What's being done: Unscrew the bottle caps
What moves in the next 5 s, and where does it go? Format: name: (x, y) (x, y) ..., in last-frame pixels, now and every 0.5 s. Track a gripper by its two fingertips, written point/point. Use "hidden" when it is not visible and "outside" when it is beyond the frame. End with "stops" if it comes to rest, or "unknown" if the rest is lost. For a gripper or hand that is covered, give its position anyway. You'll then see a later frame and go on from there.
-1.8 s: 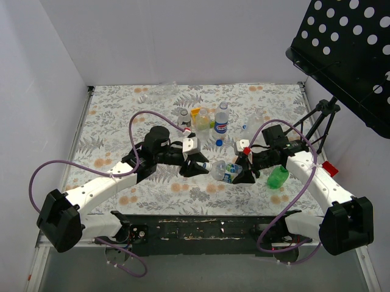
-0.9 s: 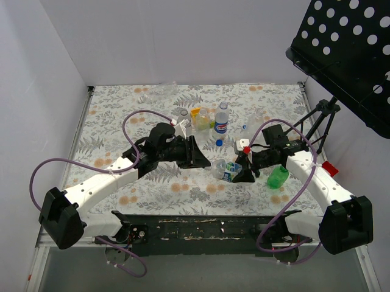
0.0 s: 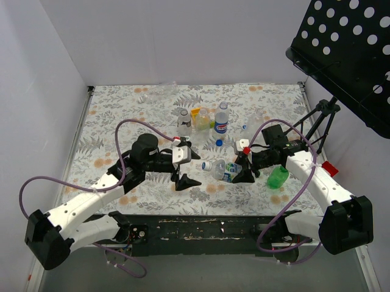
white and blue bottle cap: (207, 165) (207, 165) (207, 165) (205, 165) (197, 164) (189, 163) (183, 162) (182, 160) stops
robot's left gripper: (200, 158)/(202, 183) (206, 161)/(206, 179) (207, 159)/(208, 175) (208, 163)/(208, 169) (204, 162)/(208, 163) (198, 154)/(202, 153) (180, 164)/(185, 162) (176, 158)/(186, 156) (173, 137)/(191, 138) (196, 150)/(202, 151) (209, 156)/(214, 157)
robot's right gripper: (231, 180)/(230, 170) (231, 181)/(230, 170) (231, 181)/(230, 170) (231, 181)/(230, 170) (230, 180)/(228, 169) (231, 180)/(230, 169) (231, 180)/(230, 169) (231, 181)/(230, 170) (229, 179)/(228, 169) (226, 176)/(225, 167) (226, 174)/(225, 165)

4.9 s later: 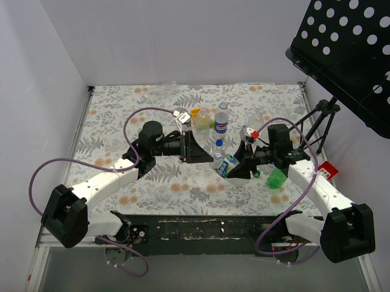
clear bottle with blue-green label: (226, 165) (226, 165) (225, 165) (225, 165) (225, 165) (224, 166) (210, 162) (178, 138) (164, 125) (162, 123) (160, 123)
robot's left gripper: (209, 157)/(213, 158) (209, 151)/(214, 152) (211, 150)/(213, 150) (208, 151)/(212, 152) (209, 151)/(213, 153) (209, 152)/(212, 153) (193, 148)/(197, 149) (163, 123)/(169, 124) (159, 112)/(165, 113) (156, 112)/(166, 113) (147, 106)/(170, 107)
robot's right gripper: (226, 175)/(225, 166) (226, 175)/(225, 166) (226, 175)/(225, 166) (226, 175)/(225, 166) (226, 175)/(225, 166) (226, 175)/(225, 166) (227, 175)/(228, 159) (230, 172)/(232, 155) (231, 173)/(233, 156) (231, 174)/(233, 157) (234, 165)/(237, 146)

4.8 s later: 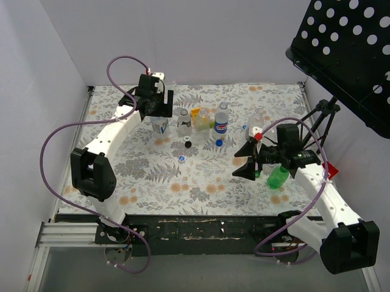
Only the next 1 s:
robot's left gripper: (150, 111)/(169, 113) (141, 88)/(165, 87) (141, 106)/(161, 107)
robot's right gripper: (232, 173)/(234, 155) (240, 148)/(249, 128) (253, 140)/(271, 121)

